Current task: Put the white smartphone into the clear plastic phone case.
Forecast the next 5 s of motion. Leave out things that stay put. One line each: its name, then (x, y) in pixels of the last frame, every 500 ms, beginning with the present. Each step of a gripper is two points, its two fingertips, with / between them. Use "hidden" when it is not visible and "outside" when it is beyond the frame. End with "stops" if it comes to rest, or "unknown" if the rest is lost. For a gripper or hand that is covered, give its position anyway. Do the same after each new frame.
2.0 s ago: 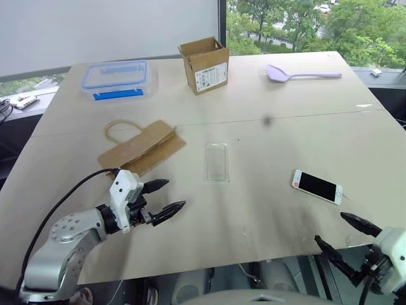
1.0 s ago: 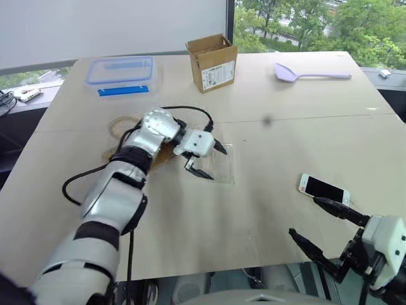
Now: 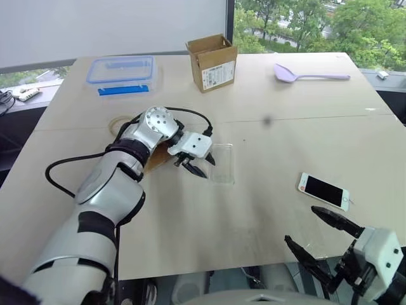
clear plastic phone case: (221, 164) (215, 158) (232, 176) (244, 181) (247, 182) (247, 182) (247, 182) (247, 182) (244, 182) stops
white smartphone: (324, 191) (324, 191) (324, 191) (323, 189) (324, 190) (322, 189) (324, 190) (322, 189) (266, 174) (255, 179) (253, 184)
left gripper: (215, 165)/(207, 178) (218, 171)/(216, 174) (242, 184)/(240, 187) (259, 179)/(261, 193) (251, 158)/(258, 182) (237, 152)/(246, 180) (232, 160)/(239, 191) (219, 167)/(223, 200) (211, 172)/(218, 201) (206, 179)/(214, 207) (204, 179)/(211, 207)
right gripper: (311, 207)/(285, 236) (312, 207)/(285, 236) (311, 205)/(284, 233) (326, 200)/(297, 225) (338, 182)/(315, 205) (329, 176)/(312, 201) (324, 178)/(313, 201) (324, 181)/(315, 198) (267, 166)/(264, 185) (257, 170)/(252, 189) (255, 174)/(249, 194)

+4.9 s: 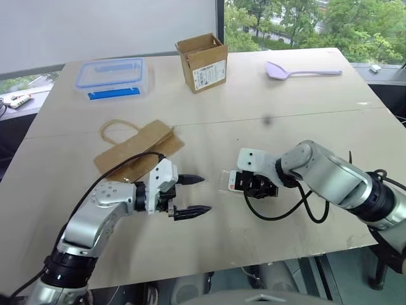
clear plastic phone case: (243, 182) (242, 191) (242, 190) (243, 190) (245, 185) stops
white smartphone: (253, 182) (252, 193) (252, 192) (253, 191) (256, 185) (258, 178) stops
left gripper: (205, 179)/(212, 208) (202, 178)/(209, 205) (202, 177)/(210, 204) (203, 176)/(212, 203) (204, 175)/(213, 201) stops
right gripper: (255, 173)/(250, 193) (253, 177)/(244, 200) (254, 190)/(247, 205) (254, 203)/(250, 211) (257, 196)/(255, 201) (256, 158)/(255, 162) (255, 158)/(254, 161) (253, 154)/(252, 157) (245, 175)/(244, 179) (242, 176)/(241, 179) (245, 170)/(244, 174)

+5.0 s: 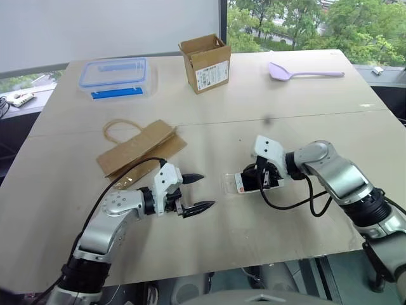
white smartphone: (259, 180) (258, 182) (257, 184) (258, 182) (258, 180) (252, 181) (246, 180) (242, 177) stops
left gripper: (205, 177)/(216, 202) (205, 177)/(216, 202) (206, 175)/(216, 201) (209, 173)/(221, 198) (222, 183)/(225, 192) (224, 185)/(225, 190) (222, 184)/(223, 187) (218, 180)/(218, 182) (215, 172)/(216, 174) (225, 175)/(226, 177) (231, 177)/(231, 180)
right gripper: (245, 170)/(244, 174) (242, 175)/(241, 179) (242, 179)/(241, 183) (256, 168)/(256, 172) (291, 178)/(289, 181) (279, 179)/(278, 182) (271, 178)/(271, 181) (266, 175)/(266, 178) (266, 173)/(266, 176) (261, 172)/(261, 175) (257, 173)/(256, 176)

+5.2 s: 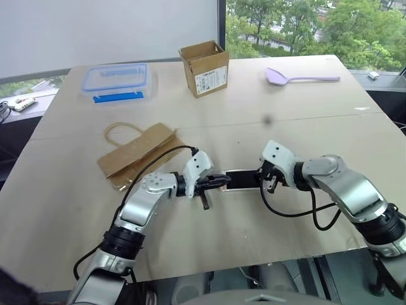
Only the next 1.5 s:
left gripper: (231, 177)/(231, 180) (228, 183)/(229, 186) (217, 173)/(223, 180) (200, 154)/(215, 168)
right gripper: (256, 174)/(255, 177) (256, 177)/(256, 180) (272, 170)/(265, 179) (297, 158)/(279, 176)

